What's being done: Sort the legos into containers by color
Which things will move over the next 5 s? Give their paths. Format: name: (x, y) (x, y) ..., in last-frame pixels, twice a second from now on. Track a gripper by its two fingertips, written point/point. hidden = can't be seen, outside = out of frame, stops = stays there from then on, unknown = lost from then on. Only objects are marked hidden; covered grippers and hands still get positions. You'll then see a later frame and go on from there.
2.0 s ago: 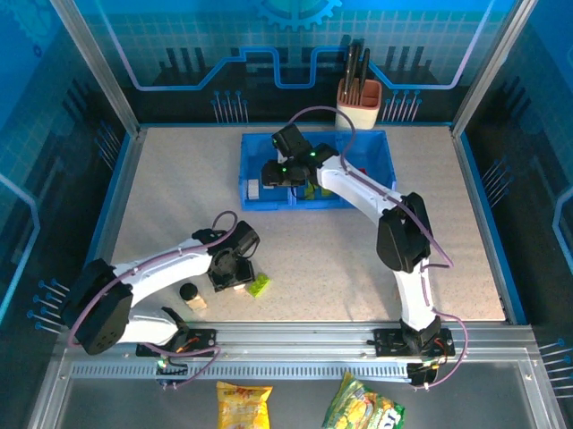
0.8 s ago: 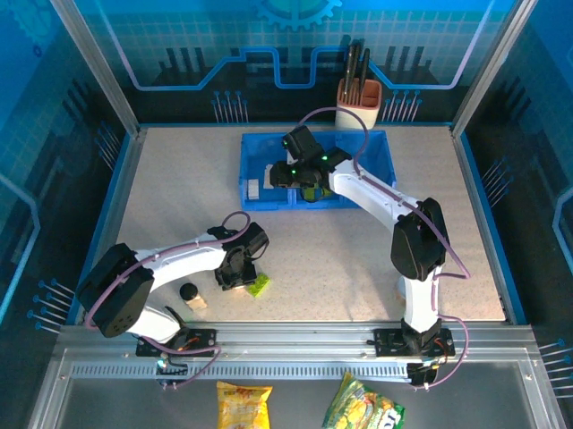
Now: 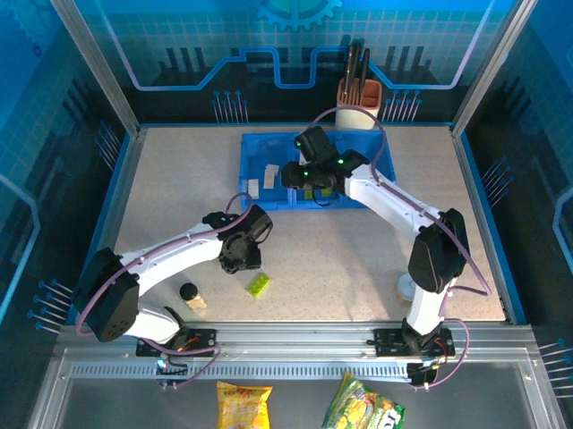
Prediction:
robot's left gripper: (240, 266)/(251, 265) (245, 243)/(257, 242) (250, 214)/(262, 213) (254, 186)/(265, 186) (254, 172)/(265, 172) (252, 174)/(263, 174) (252, 174)/(263, 175) (253, 174)/(265, 175) (254, 171)/(266, 170) (249, 182)/(262, 180) (245, 187)/(258, 185)
robot's right gripper: (286, 179)/(298, 180) (300, 190)/(312, 190) (315, 204)/(328, 204) (333, 212)/(346, 212) (347, 227)/(361, 227) (354, 236)/(368, 237) (355, 237)/(368, 237) (350, 236)/(364, 235) (324, 251)/(336, 243) (294, 279)/(302, 262) (271, 301)/(279, 277)

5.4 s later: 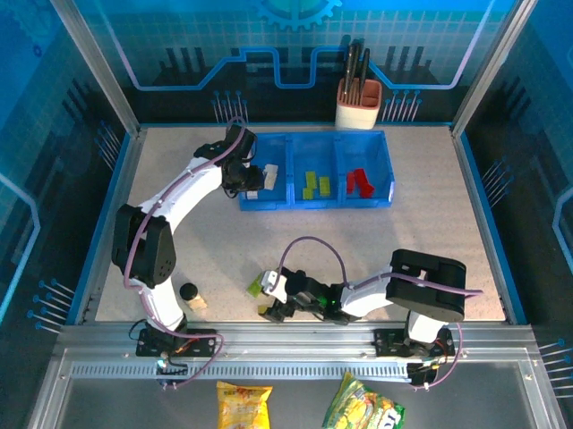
green lego brick: (259, 285) (259, 285) (259, 285) (258, 285) (266, 272) (270, 265) hidden hidden hidden (310, 162) (310, 164)
robot's left gripper: (245, 187)/(257, 185) (245, 187)/(257, 185) (244, 187)/(257, 186) (244, 186)/(257, 185) (238, 180)/(251, 179) (209, 182)/(223, 180) (181, 197)/(195, 193) (184, 204)/(198, 200) stops
robot's right gripper: (261, 305)/(273, 278) (252, 298)/(268, 271) (249, 296)/(263, 273) (250, 293)/(261, 275) (253, 288)/(264, 272) (273, 260)/(286, 247) (290, 232)/(306, 223) (299, 197)/(316, 191) (306, 175)/(323, 172) (304, 161)/(320, 159) (302, 158)/(319, 157)

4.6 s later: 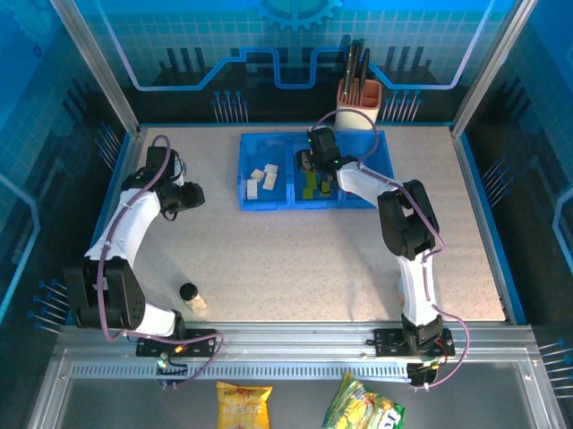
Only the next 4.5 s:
robot's left gripper: (185, 203)/(199, 199) (185, 203)/(199, 199) (185, 203)/(199, 199) (185, 203)/(199, 198) (183, 203)/(202, 197) (179, 201)/(207, 188) (173, 209)/(202, 196) (173, 213)/(203, 208) (188, 201)/(216, 200) (189, 198)/(217, 199)
robot's right gripper: (303, 158)/(320, 156) (303, 157)/(319, 155) (302, 155)/(320, 153) (300, 154)/(322, 151) (309, 139)/(336, 135) (364, 150)/(397, 151) (399, 185)/(431, 191) (396, 202)/(427, 206) (376, 207)/(406, 205) (369, 199)/(399, 195)

